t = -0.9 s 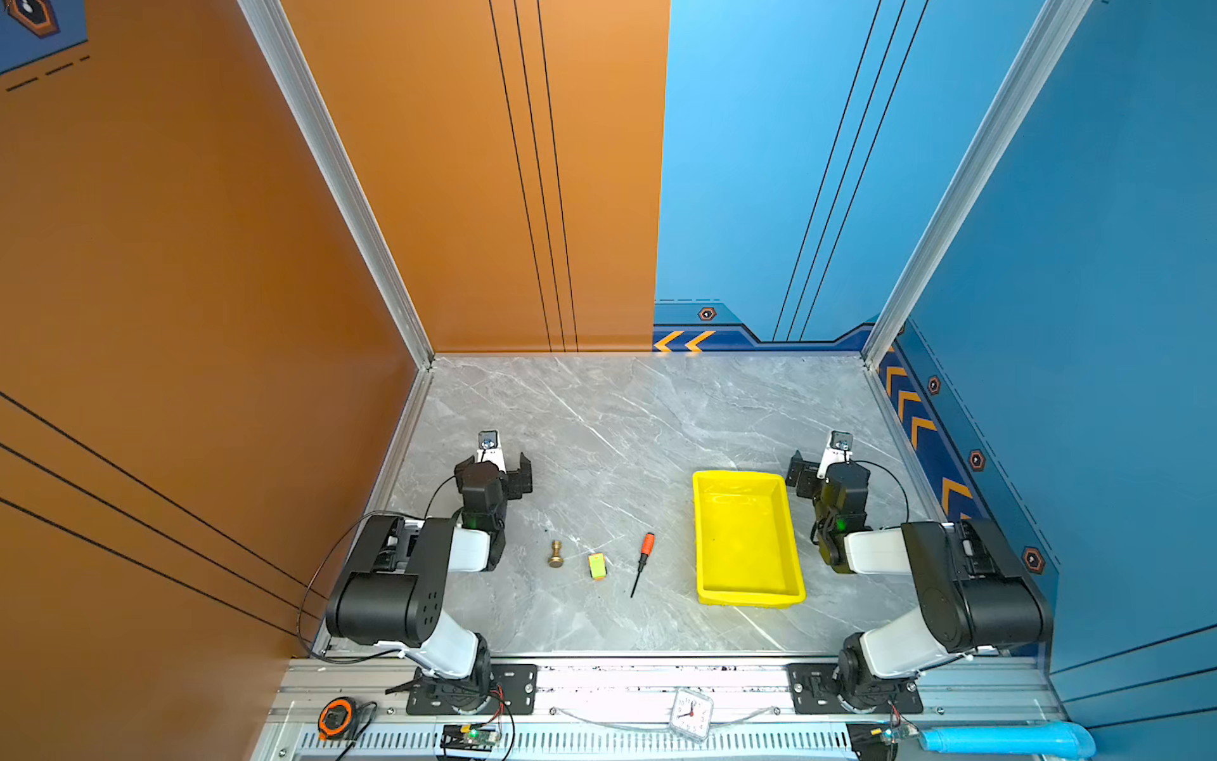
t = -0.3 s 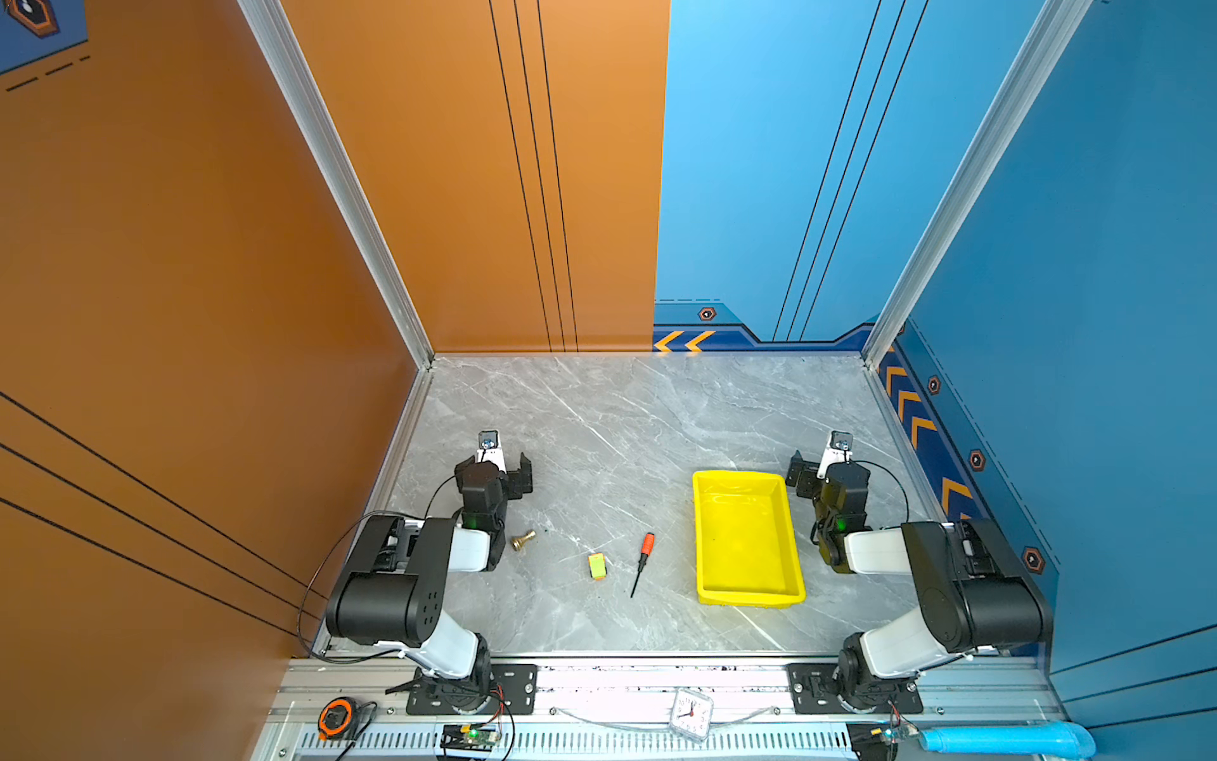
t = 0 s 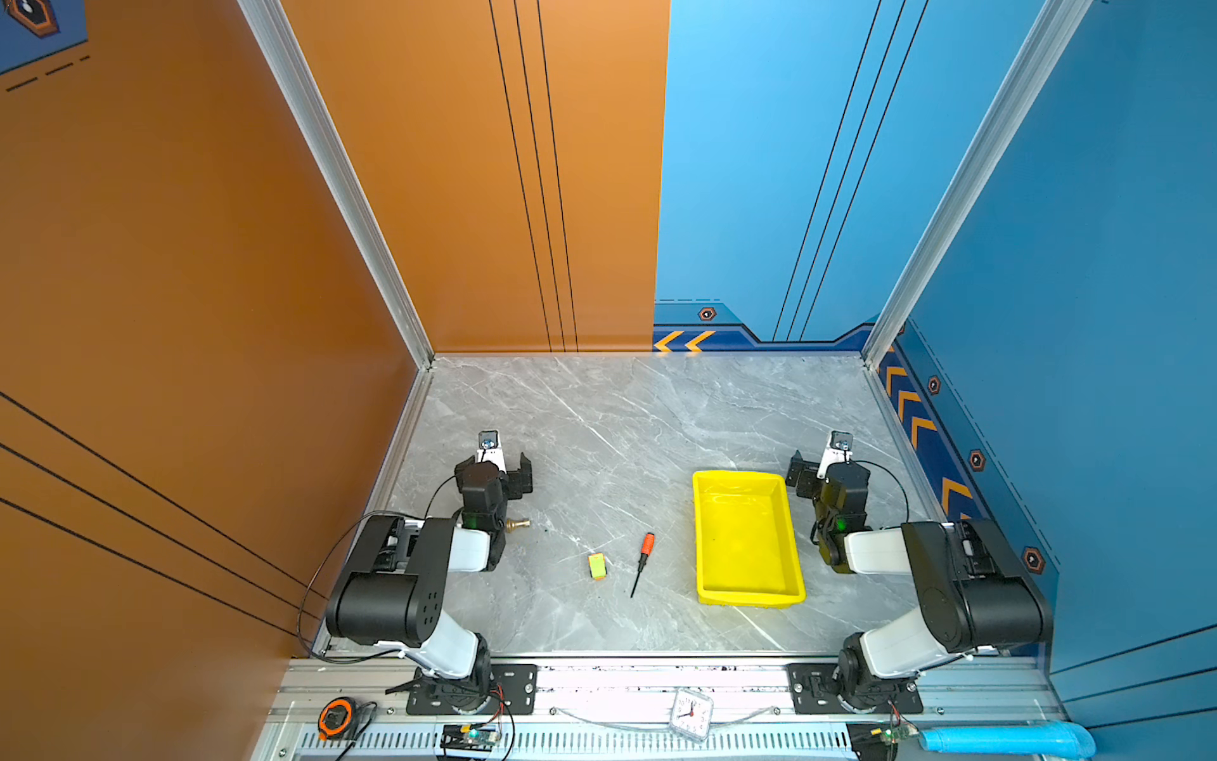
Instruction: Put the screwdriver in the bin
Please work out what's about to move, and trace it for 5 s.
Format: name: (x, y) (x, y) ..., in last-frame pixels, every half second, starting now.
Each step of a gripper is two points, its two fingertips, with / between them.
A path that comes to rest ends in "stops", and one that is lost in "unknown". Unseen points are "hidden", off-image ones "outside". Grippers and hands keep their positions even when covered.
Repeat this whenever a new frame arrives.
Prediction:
orange-handled screwdriver: (643, 561) (643, 561) (643, 561) (643, 561) (643, 561) (643, 561) (643, 561) (643, 561) (643, 561) (646, 541) (681, 495)
small brass chess piece: (517, 523) (524, 500) (540, 483) (561, 478) hidden hidden hidden (586, 481) (584, 481) hidden hidden
left gripper: (468, 455)/(523, 453) (465, 452)/(521, 449) (458, 445)/(519, 440) (491, 449)/(551, 445) (554, 481)/(608, 480) (606, 511)/(646, 513) (628, 536)/(661, 541) (634, 543)/(661, 548) (638, 544)/(657, 550) (641, 524)/(658, 528) (674, 478)/(691, 478)
right gripper: (795, 451)/(850, 459) (801, 442)/(857, 451) (804, 432)/(867, 443) (795, 439)/(856, 449) (752, 471)/(808, 477) (722, 519)/(770, 509) (711, 543)/(761, 529) (710, 545)/(762, 533) (716, 541)/(768, 529) (739, 512)/(790, 512) (763, 485)/(819, 491)

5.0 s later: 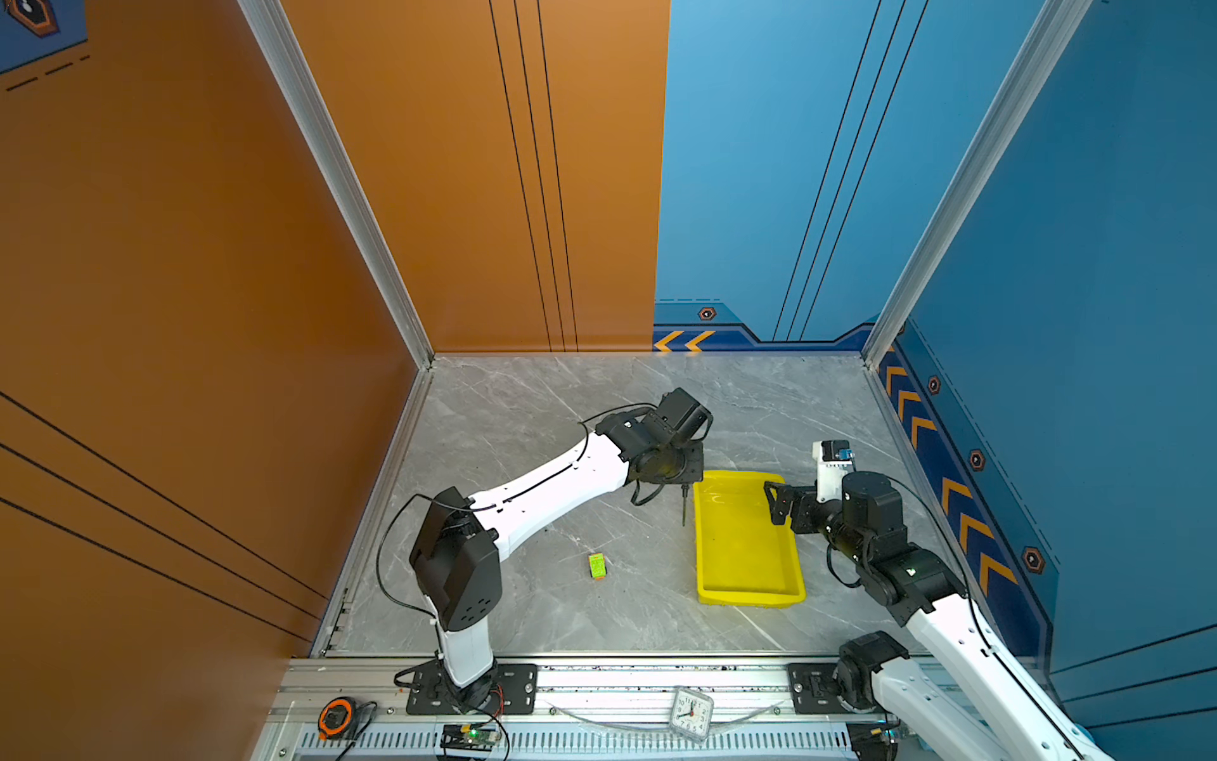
orange-handled screwdriver: (685, 491) (723, 513) (737, 530) stops
left gripper: (677, 474)/(694, 474) (715, 496)/(732, 496) (727, 513)/(745, 513) (728, 519)/(747, 519) (727, 519)/(754, 519) (704, 495)/(745, 495) (561, 480)/(611, 480) (453, 506)/(521, 497) (436, 505)/(505, 492) (454, 471)/(512, 463) (463, 464)/(518, 459)
right gripper: (764, 483)/(821, 489) (788, 470)/(846, 477) (803, 466)/(862, 476) (806, 466)/(863, 476) (808, 466)/(865, 477) (809, 466)/(866, 478) (816, 466)/(873, 478) (819, 476)/(876, 489) (809, 475)/(864, 485) (796, 459)/(852, 467) (795, 452)/(850, 459)

